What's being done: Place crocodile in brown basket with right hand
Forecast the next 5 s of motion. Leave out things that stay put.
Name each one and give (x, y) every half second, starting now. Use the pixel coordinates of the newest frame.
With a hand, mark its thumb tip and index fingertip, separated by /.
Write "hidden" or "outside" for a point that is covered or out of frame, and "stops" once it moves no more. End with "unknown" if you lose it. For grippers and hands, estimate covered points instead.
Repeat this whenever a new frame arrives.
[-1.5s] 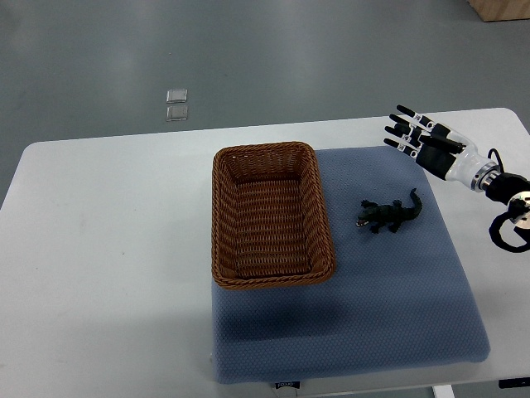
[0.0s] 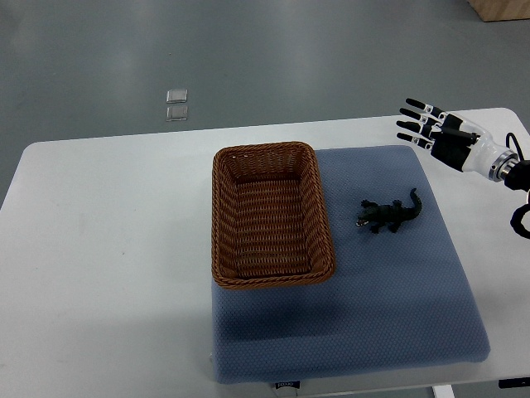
white and black robot hand: (433, 134)/(407, 101) (427, 157)/(393, 120) (421, 179)/(379, 139) (415, 197)/(366, 157) (409, 201)/(354, 169) (410, 222)/(351, 198) (405, 222)/(347, 201) (404, 226)/(353, 207) (404, 228)/(358, 212) (407, 228)/(361, 215) (411, 220)/(364, 206)

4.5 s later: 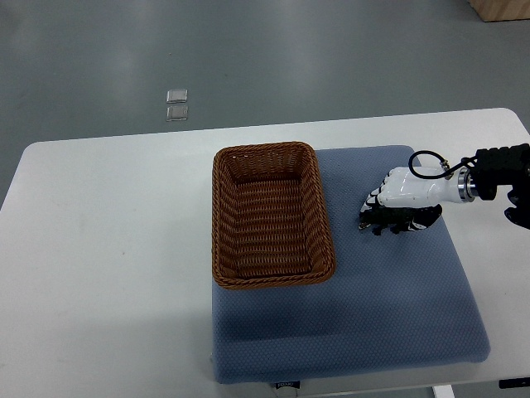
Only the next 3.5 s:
dark toy crocodile: (392, 216) (395, 207) (388, 164) (297, 169) (254, 204) (261, 222) (264, 230) (264, 230)
white and black robot hand: (407, 228)/(361, 215) (411, 220)/(364, 207) (404, 176)/(357, 162) (316, 180)/(265, 166) (275, 204)/(220, 187) (282, 196)/(224, 163) (294, 167)/(254, 110) (363, 116)/(330, 73)

